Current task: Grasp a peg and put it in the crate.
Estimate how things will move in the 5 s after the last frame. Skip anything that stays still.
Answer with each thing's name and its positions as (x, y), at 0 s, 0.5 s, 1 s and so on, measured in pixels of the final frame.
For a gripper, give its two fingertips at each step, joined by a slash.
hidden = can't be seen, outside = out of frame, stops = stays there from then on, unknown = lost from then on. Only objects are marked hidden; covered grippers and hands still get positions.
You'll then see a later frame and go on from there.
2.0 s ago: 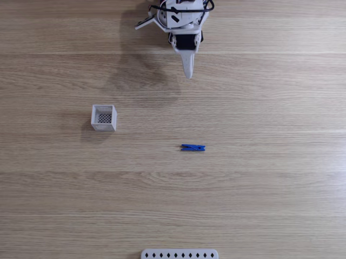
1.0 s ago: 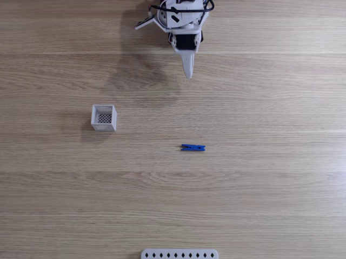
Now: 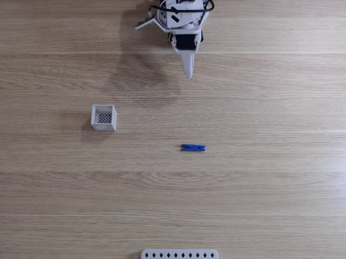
gripper: (190, 78)/(190, 78) (190, 78)/(190, 78) (190, 78)/(190, 78) (190, 78)/(190, 78) (189, 74)/(189, 74) (192, 105)/(192, 105) (187, 140)/(187, 143) (185, 140)/(185, 145) (192, 140)/(192, 148) (194, 142)/(194, 147) (194, 142)/(195, 144)

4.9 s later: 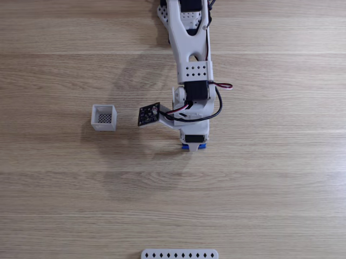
blue clothes peg: (194, 146) (169, 149) (107, 119) (93, 113) (104, 115) (108, 116) stops
gripper: (194, 142)/(194, 144) (170, 146)/(171, 147) (103, 113)/(105, 114) (94, 111)/(96, 112) (97, 112)/(107, 118) (110, 116)/(110, 116) (162, 111)/(162, 111) (185, 79)/(185, 80) (185, 76)/(185, 76) stops

